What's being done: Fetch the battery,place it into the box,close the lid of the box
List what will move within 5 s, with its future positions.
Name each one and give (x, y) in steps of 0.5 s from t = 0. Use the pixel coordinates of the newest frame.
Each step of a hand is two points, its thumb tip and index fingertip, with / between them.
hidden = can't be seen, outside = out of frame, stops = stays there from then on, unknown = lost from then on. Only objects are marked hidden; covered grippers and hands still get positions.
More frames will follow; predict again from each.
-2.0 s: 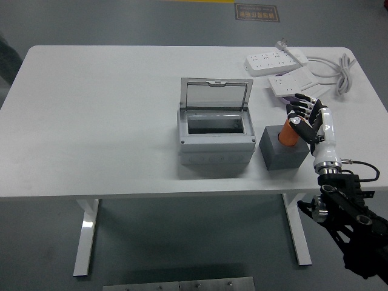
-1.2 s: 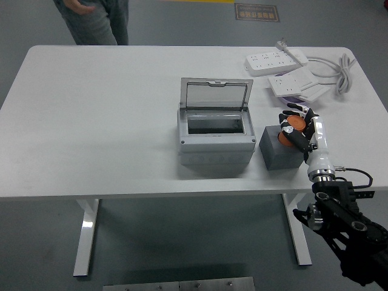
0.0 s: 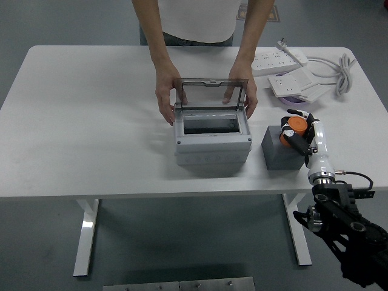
orange cylindrical battery: (293, 132) (296, 132) (297, 135) (299, 126) (296, 108) (276, 96) (245, 100) (221, 107) (213, 113) (212, 113) (212, 117)
dark gray block with round socket: (286, 147) (286, 148) (287, 153) stops
black and white robot hand: (284, 128)/(287, 111) (286, 126)/(287, 113) (286, 126)/(286, 116) (286, 113)/(285, 104) (279, 98)/(278, 89) (257, 93)/(255, 82) (228, 102)/(225, 91) (206, 114)/(203, 103) (198, 121)/(195, 109) (196, 121)/(193, 110) (191, 121)/(189, 109)

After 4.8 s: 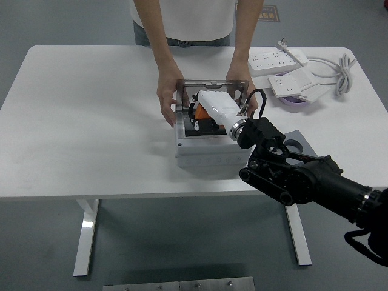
orange cylindrical battery: (210, 114) (217, 122) (217, 129) (208, 134) (202, 136) hidden hidden hidden hidden hidden hidden
black and white robot hand: (192, 122)/(190, 110) (190, 121)/(188, 108) (186, 120)/(188, 105) (190, 118)/(196, 104) (205, 106)/(211, 102) (213, 83)/(217, 83) (214, 67)/(219, 67) (211, 72)/(221, 68) (196, 72)/(213, 68) (189, 91)/(206, 84) (187, 100)/(205, 91)
human hand on the left: (187, 105)/(173, 127) (187, 105)/(173, 127) (188, 105)/(173, 127) (179, 92)/(167, 112) (141, 48)/(132, 60) (106, 14)/(100, 18) (114, 19)/(113, 24) (120, 23)/(121, 28) (113, 40)/(113, 47) (190, 101)/(173, 124) (189, 102)/(173, 124)
human hand on the right: (229, 104)/(249, 118) (229, 104)/(249, 118) (229, 103)/(249, 118) (229, 103)/(249, 117) (228, 103)/(248, 118) (221, 104)/(245, 114) (212, 106)/(242, 110) (212, 106)/(247, 115) (213, 106)/(247, 115) (213, 105)/(244, 113) (213, 105)/(243, 112)

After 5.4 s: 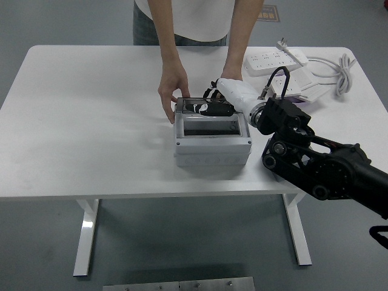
transparent hinged box lid: (212, 105) (212, 114) (212, 123) stops
black and white robot hand: (186, 107)/(204, 97) (185, 115)/(203, 104) (191, 114)/(208, 104) (222, 88)/(227, 81) (279, 74)/(267, 58) (310, 61)/(306, 41) (331, 63)/(336, 40) (332, 70)/(336, 54) (328, 81)/(328, 71) (330, 80)/(331, 70) (337, 85)/(339, 74)
human hand on the left: (188, 102)/(173, 124) (189, 105)/(173, 124) (164, 86)/(153, 101) (64, 8)/(76, 12) outside outside outside outside outside outside outside
human hand on the right: (213, 104)/(242, 111) (213, 105)/(242, 110) (212, 104)/(241, 107) (181, 84)/(199, 80) outside outside outside outside outside outside outside

